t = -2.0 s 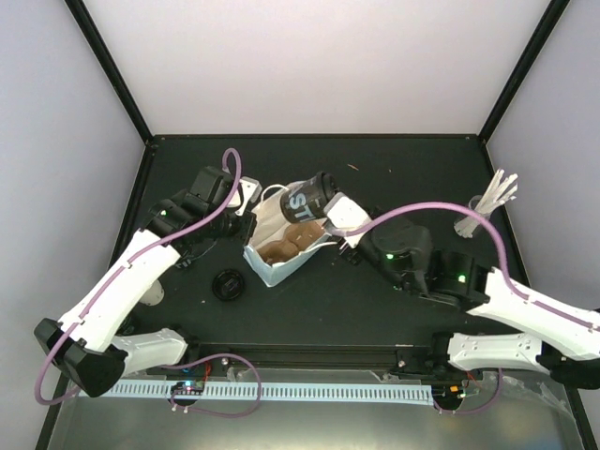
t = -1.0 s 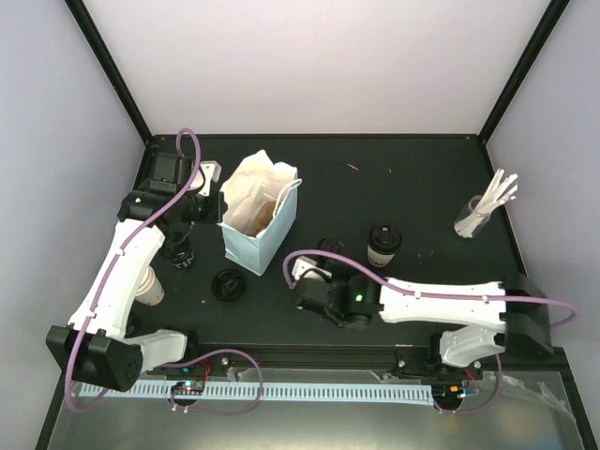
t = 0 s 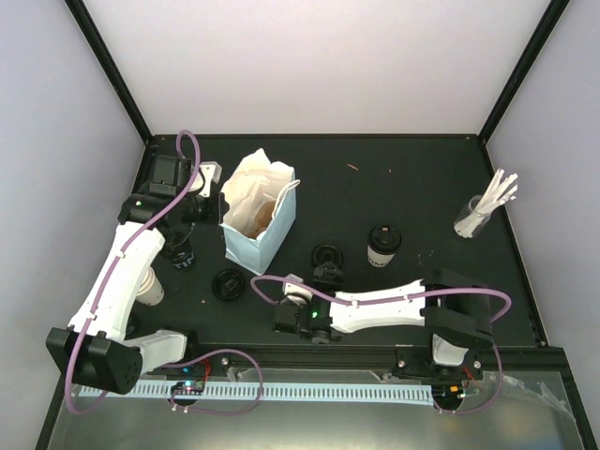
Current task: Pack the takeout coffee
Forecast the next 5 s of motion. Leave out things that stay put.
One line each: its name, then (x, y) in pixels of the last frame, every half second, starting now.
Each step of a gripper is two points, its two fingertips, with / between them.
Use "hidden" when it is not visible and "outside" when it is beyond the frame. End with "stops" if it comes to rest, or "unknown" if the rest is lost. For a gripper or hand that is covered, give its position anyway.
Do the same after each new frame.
light blue paper bag: (259, 213) (258, 213) (259, 214) (259, 215) (257, 216) (249, 216) stops
right gripper: (341, 266)/(313, 264) (339, 263)/(311, 258) (337, 269)/(312, 268) (335, 276)/(312, 278) (333, 278)/(310, 282) (333, 276)/(309, 280) (336, 270)/(308, 274) (337, 264)/(309, 267) (338, 262)/(310, 265) (338, 262)/(310, 264) (340, 257)/(311, 261)

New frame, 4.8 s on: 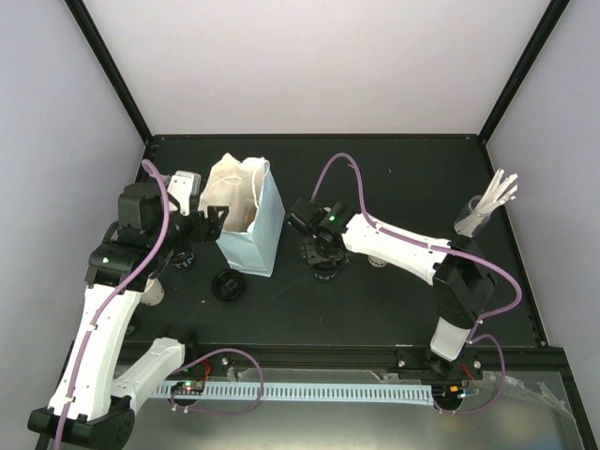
light blue paper bag: (246, 216) (246, 216) (246, 216) (246, 216) (246, 216) (256, 217) (280, 224) (292, 234) (292, 241) (291, 244) (295, 246)
black lidded coffee cup: (325, 263) (330, 243) (338, 226) (340, 218) (339, 217) (340, 204) (350, 184) (336, 177) (312, 198) (302, 228) (305, 227)
brown cardboard cup carrier: (257, 228) (257, 228) (257, 228) (257, 228) (257, 228) (257, 228) hidden (306, 247) (303, 249) (300, 254) (302, 256)
left gripper: (228, 207)/(228, 211) (221, 204)/(221, 208) (223, 205)/(223, 209) (225, 206)/(225, 210) (226, 196)/(226, 200) (226, 194)/(226, 199) (243, 204)/(244, 208) (256, 220)/(255, 224) (258, 232)/(257, 237) (261, 239)/(259, 244) (266, 236)/(264, 242)
right gripper: (338, 262)/(310, 264) (343, 249)/(315, 254) (349, 240)/(327, 240) (346, 236)/(335, 213) (343, 235)/(333, 212) (344, 225)/(335, 200) (356, 208)/(348, 182) (346, 198)/(340, 175) (324, 215)/(318, 195) (315, 241)/(305, 222) (313, 243)/(303, 223)

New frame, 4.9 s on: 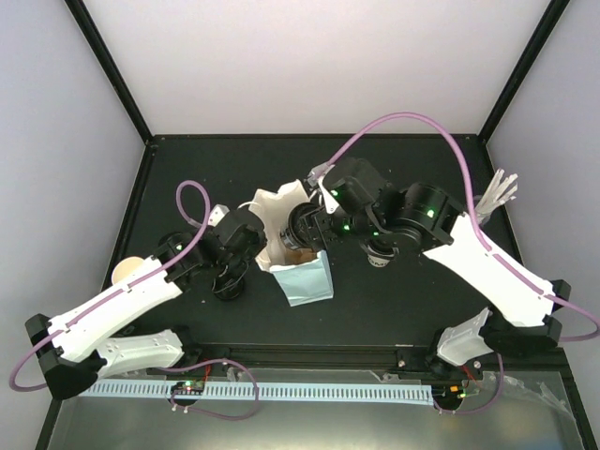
light blue paper bag: (293, 246) (303, 246) (304, 247) (293, 263) (284, 281) (286, 283) (291, 283) (291, 283) (290, 283) (288, 280) (288, 271)
black lidded coffee cup: (304, 226) (312, 233) (311, 243) (304, 267) (302, 288) (302, 281) (300, 273) (300, 273) (299, 275) (295, 283) (296, 283)
brown cardboard cup carrier: (302, 256) (305, 255) (304, 255) (296, 272) (289, 291) (290, 292) (292, 292) (292, 292) (291, 292) (290, 291) (290, 275)
left gripper: (266, 239)/(264, 244) (262, 218)/(265, 229) (232, 190)/(234, 203) (234, 178)/(232, 190) (262, 198)/(256, 208) (268, 227)/(260, 237) (261, 234)/(250, 248) (265, 240)/(248, 256) (264, 241)/(244, 260) (257, 232)/(238, 254) (259, 228)/(241, 250)
right gripper: (312, 242)/(303, 221) (319, 253)/(303, 236) (318, 263)/(299, 247) (314, 287)/(294, 272) (313, 307)/(293, 294) (313, 302)/(291, 289) (310, 296)/(287, 282) (309, 294)/(286, 281) (307, 296)/(285, 283) stops

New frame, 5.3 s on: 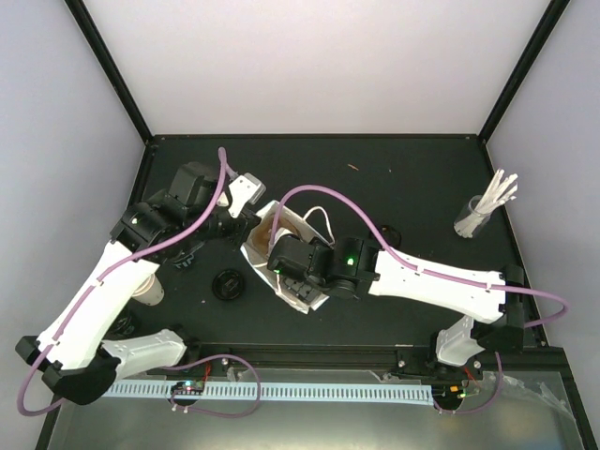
light blue paper bag: (290, 258) (287, 263) (291, 263) (294, 263) (294, 267) (301, 280) (313, 290) (326, 293) (316, 282) (303, 270) (297, 261)
brown cardboard cup carrier: (290, 249) (292, 248) (296, 249) (298, 249) (304, 256) (308, 269) (315, 276) (326, 279) (320, 269) (314, 258) (311, 251)
left gripper: (261, 219)/(243, 243) (262, 223)/(246, 245) (264, 228)/(246, 251) (265, 232)/(248, 252) (251, 216)/(240, 235) (237, 212)/(235, 226) (250, 225)/(252, 236) (277, 238)/(277, 248) (275, 223)/(274, 231) (271, 207)/(269, 214) (271, 215)/(264, 228)
right gripper: (309, 294)/(288, 282) (311, 296)/(291, 284) (315, 295)/(293, 283) (318, 294)/(296, 283) (322, 293)/(300, 282) (331, 300)/(311, 287) (344, 305)/(324, 289) (358, 303)/(338, 286) (350, 288)/(329, 273) (340, 272)/(318, 259) (335, 261)/(313, 250)

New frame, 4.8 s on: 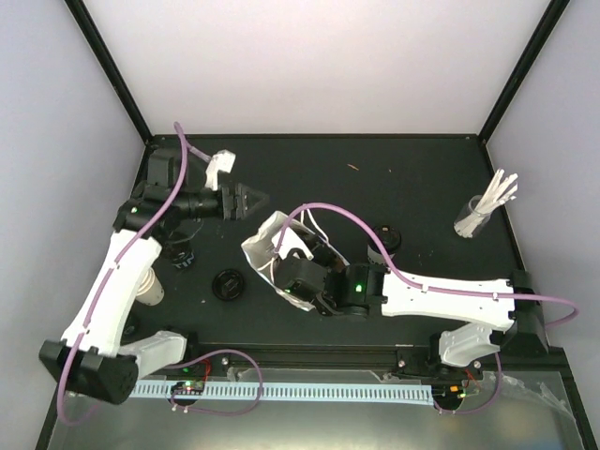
light blue paper bag: (295, 262) (300, 260) (300, 257) (307, 255) (311, 249) (306, 242) (304, 241) (304, 240) (304, 241) (306, 243) (309, 249)
black lidded coffee cup: (322, 260) (325, 259) (328, 257) (333, 256) (332, 254) hidden hidden hidden hidden hidden hidden
brown cardboard cup carrier: (309, 251) (312, 250) (314, 246) (316, 239) (317, 236) hidden hidden hidden hidden hidden hidden
left gripper: (269, 196)/(266, 202) (274, 234)/(260, 252) (270, 230)/(256, 251) (279, 230)/(264, 249) (284, 236)/(268, 252) (286, 247)/(276, 255) (286, 249)/(278, 256) (285, 249)/(278, 256) (285, 250)/(279, 256) (286, 251)/(279, 257) (285, 254)/(277, 261)
right gripper: (334, 262)/(311, 250) (337, 261)/(314, 250) (340, 258)/(317, 247) (346, 257)/(321, 249) (345, 257)/(320, 250) (338, 246)/(313, 242) (334, 240)/(310, 237) (333, 237)/(309, 234) (333, 236)/(308, 233) (335, 239)/(311, 235) (338, 243)/(314, 237)

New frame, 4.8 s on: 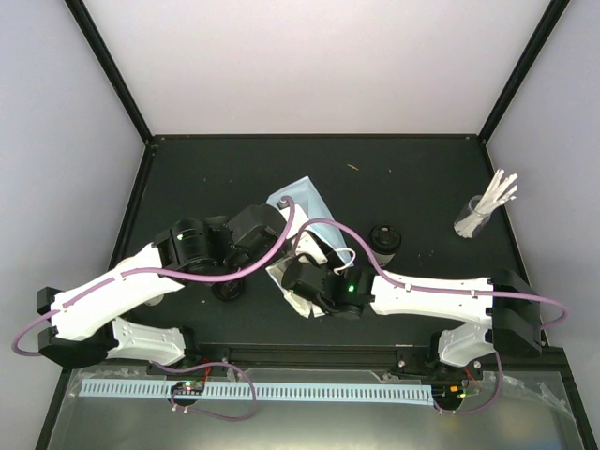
light blue paper bag: (307, 245) (314, 258) (326, 256) (327, 254) (326, 253) (327, 252) (328, 251) (327, 253) (319, 263) (309, 266) (307, 268)
black lidded coffee cup: hidden hidden hidden hidden hidden hidden hidden hidden (333, 262) (322, 276) (319, 276)
brown cardboard cup carrier: hidden hidden hidden hidden hidden hidden (331, 244) hidden (325, 254) (317, 265) (315, 267)
left gripper: (286, 252)/(279, 259) (283, 257)/(273, 267) (289, 257)/(279, 267) (293, 259)/(282, 270) (293, 260)/(281, 271) (292, 261)/(281, 271) (292, 262)/(280, 271) (290, 263)/(279, 272) (287, 265)/(276, 275) (282, 271)/(270, 279) (281, 275)/(269, 283)
right gripper: (336, 241)/(311, 237) (343, 247)/(320, 238) (350, 247)/(327, 238) (354, 249)/(331, 239) (354, 252)/(331, 241) (357, 253)/(331, 240) (361, 253)/(332, 239) (357, 256)/(327, 243) (350, 268)/(318, 259) (340, 285)/(306, 278) (337, 284)/(304, 277)

